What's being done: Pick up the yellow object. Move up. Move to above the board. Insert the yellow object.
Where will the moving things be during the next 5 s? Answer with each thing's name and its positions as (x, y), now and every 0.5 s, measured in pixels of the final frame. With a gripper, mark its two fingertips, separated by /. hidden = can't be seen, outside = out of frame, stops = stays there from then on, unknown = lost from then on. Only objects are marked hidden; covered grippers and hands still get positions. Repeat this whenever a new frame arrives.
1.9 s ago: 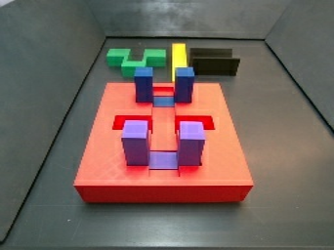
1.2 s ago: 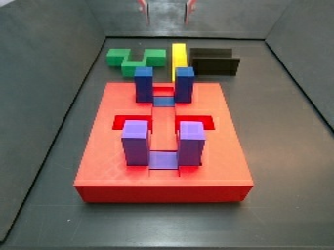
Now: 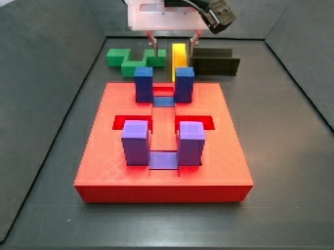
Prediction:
yellow bar: (180, 63) (180, 63) (180, 63) (180, 63) (180, 63) (180, 63) (179, 63) (169, 63) (169, 64) (168, 63) hidden
gripper: (189, 55)/(157, 56) (187, 55)/(156, 55) (189, 57)/(157, 58) (187, 60)/(156, 60) (187, 65)/(157, 65) (187, 66)/(156, 66) (186, 71)/(156, 71) (177, 70)/(163, 70) (177, 71)/(163, 71) (175, 71)/(161, 71) (174, 57)/(159, 57)

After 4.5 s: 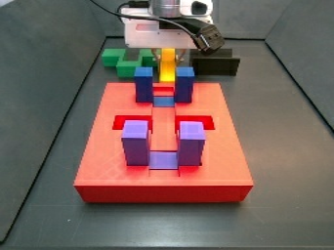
yellow bar: (168, 63) hidden hidden hidden hidden hidden hidden (167, 25) (166, 50) (163, 85) (162, 95)
gripper: (175, 71)/(161, 71) (174, 57)/(159, 57) (176, 7)/(159, 8) outside outside outside outside (185, 7)/(153, 6) (181, 55)/(153, 56) (177, 86)/(152, 87) (176, 91)/(150, 91)

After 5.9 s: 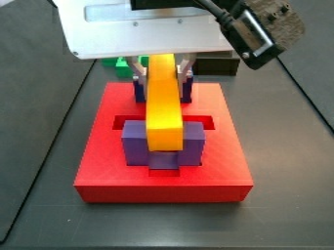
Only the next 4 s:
yellow bar: (163, 100) (170, 101) (166, 102) (161, 103) (160, 106) (160, 113) (161, 119) (162, 126) (165, 128)
gripper: (176, 94)/(151, 95) (181, 96)/(156, 97) (178, 96)/(153, 97) (173, 97)/(149, 98) (172, 100)/(148, 101) (172, 106)/(149, 106) (172, 114)/(150, 114) (172, 120)/(150, 120) (174, 122)/(152, 122)

